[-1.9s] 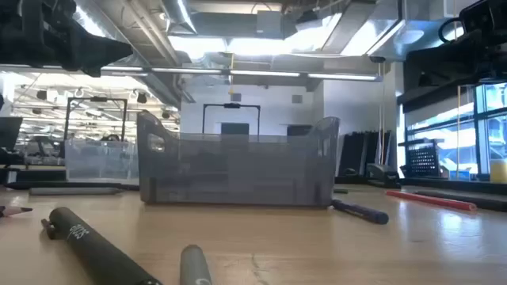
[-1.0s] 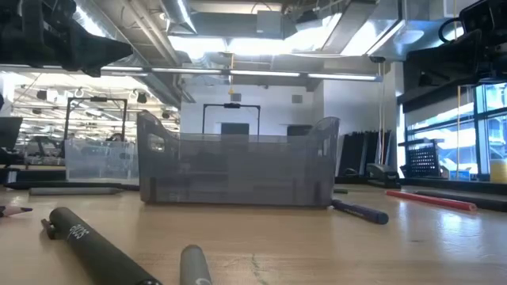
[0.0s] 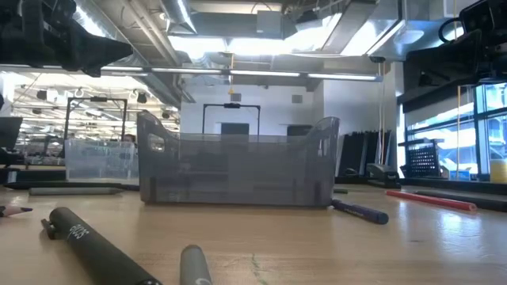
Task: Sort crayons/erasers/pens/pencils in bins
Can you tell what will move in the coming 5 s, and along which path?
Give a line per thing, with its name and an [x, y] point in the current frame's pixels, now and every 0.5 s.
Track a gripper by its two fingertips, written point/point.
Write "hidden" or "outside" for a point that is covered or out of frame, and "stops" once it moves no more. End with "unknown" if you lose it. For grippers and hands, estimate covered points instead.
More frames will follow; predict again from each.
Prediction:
robot's left gripper: [134, 52]/[133, 51] [134, 52]/[133, 51] [135, 41]/[134, 40] [138, 51]/[139, 50] [156, 92]/[156, 92] [165, 80]/[166, 79] [180, 120]/[181, 120] [176, 164]/[174, 165] [175, 185]/[173, 187] [170, 163]/[171, 163] [149, 174]/[153, 176]
robot's right gripper: [406, 57]/[406, 57] [409, 27]/[409, 27] [387, 62]/[387, 62] [378, 93]/[381, 99] [370, 81]/[374, 89] [372, 79]/[378, 84] [342, 55]/[346, 60] [292, 58]/[296, 64] [276, 70]/[280, 74] stops

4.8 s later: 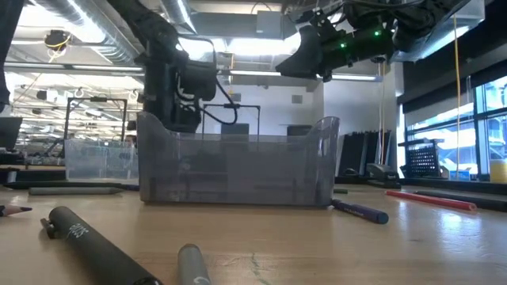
dark blue pen: [148, 188] [148, 188] [148, 188] [147, 187] [147, 184] [150, 175] [137, 164] [120, 153] [108, 157] [106, 165] [107, 173]
robot's left gripper: [154, 172]/[158, 174] [144, 174]/[152, 177] [137, 182]/[152, 186] [140, 187]/[152, 191] [146, 188]/[151, 190] [154, 182]/[156, 183] [156, 127]/[158, 127] [120, 136]/[122, 137] [116, 155]/[119, 155] [103, 169]/[106, 170] [111, 164]/[115, 165]
robot's right gripper: [276, 70]/[280, 74] [279, 73]/[284, 77] [278, 73]/[283, 76] [278, 72]/[283, 75] [278, 72]/[283, 75] [278, 71]/[283, 74] [277, 66]/[282, 70] [277, 66]/[282, 70] [277, 64]/[282, 68] [276, 61]/[281, 65] [276, 55]/[280, 60]

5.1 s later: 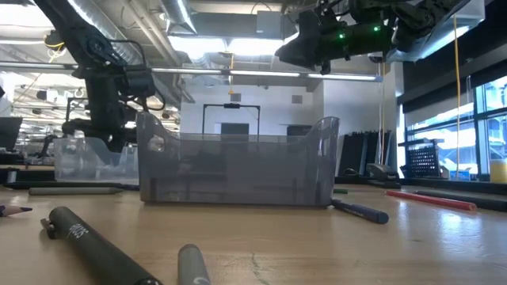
black pen: [65, 185] [65, 185] [65, 185] [65, 185] [64, 185] [64, 185] [95, 164] [131, 135] [123, 143] [115, 158] [113, 165]
robot's left gripper: [108, 165]/[115, 166] [144, 147]/[153, 146] [192, 115]/[194, 112] [114, 151]/[112, 149] [64, 189]/[61, 188] [69, 191]/[69, 191] [102, 168]/[102, 168] [148, 122]/[149, 122] [108, 151]/[110, 152] [110, 154]/[117, 157] [140, 139]/[144, 142]

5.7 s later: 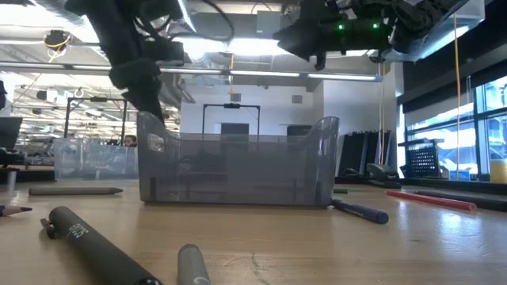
black pen with white lettering: [101, 252] [101, 252] [101, 252] [101, 252] [101, 252] [138, 245] [158, 143] [159, 67] [125, 85] [103, 132] [102, 162]
grey pen: [193, 270] [193, 270] [193, 270] [193, 270] [193, 270] [278, 268] [434, 245] [493, 229] [501, 225] stops
robot's left gripper: [165, 128]/[165, 129] [210, 97]/[208, 92] outside [124, 113]/[68, 99] [122, 226]/[75, 235] [117, 239]/[89, 247] [120, 169]/[111, 169] [181, 24]/[181, 24] [130, 88]/[131, 89] [103, 134]/[104, 135] [104, 164]/[105, 164]
robot's right gripper: [273, 36]/[277, 44] outside [322, 47]/[322, 51] [301, 2]/[302, 11] [300, 21]/[300, 26] [299, 30]/[302, 31] [301, 29]/[304, 28] [302, 28]/[306, 28] [302, 32]/[305, 30] [309, 61]/[308, 58] [308, 61]/[308, 59]

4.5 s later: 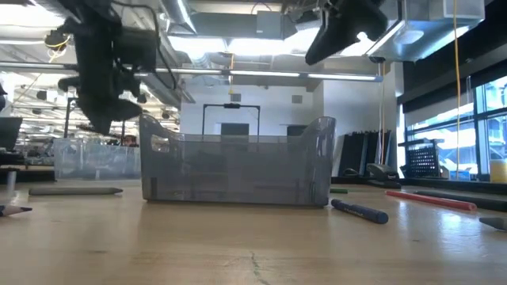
black pen with white lettering: [103, 132] [102, 162] [100, 172] stops
robot's left gripper: [103, 134]/[104, 135] [104, 164]/[105, 164] [99, 164]/[106, 167] [112, 149]/[118, 152] [201, 81]/[206, 78] [288, 98]/[292, 95] [361, 109]/[366, 105] [419, 89]/[428, 83] [470, 110]/[483, 102] [451, 144]/[463, 143] [438, 112]/[442, 113]
robot's right gripper: [309, 61]/[308, 58] [308, 61]/[308, 59] [313, 51]/[317, 50] [314, 49]/[319, 47] outside [370, 8]/[374, 11] [378, 16]/[382, 18] [387, 25]/[392, 26] [387, 25]/[392, 27] [388, 27]/[393, 28] [400, 40]/[404, 40]

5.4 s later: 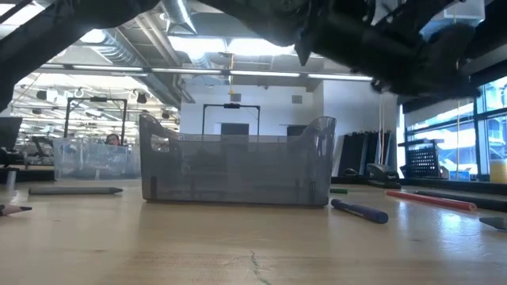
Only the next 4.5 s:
black pen: [465, 201] [465, 201] [465, 201] [465, 201] [465, 201] [465, 201] [465, 201] [465, 201] [458, 195] [448, 187]
robot's left gripper: [465, 93]/[478, 91] [458, 114]/[466, 114] [455, 94]/[450, 99] [452, 135]/[447, 143] [441, 123]/[440, 129] [381, 101]/[383, 105] [365, 101]/[367, 101] [375, 111]/[376, 111] [355, 100]/[357, 101] [370, 79]/[372, 78]
robot's right gripper: [399, 27]/[404, 30] [413, 27]/[419, 32] [405, 19]/[410, 23] [400, 28]/[406, 31] [407, 44]/[415, 47] [440, 105]/[451, 107] [437, 168]/[446, 174] [445, 203]/[454, 204] [440, 202]/[441, 202] [423, 188]/[425, 188]

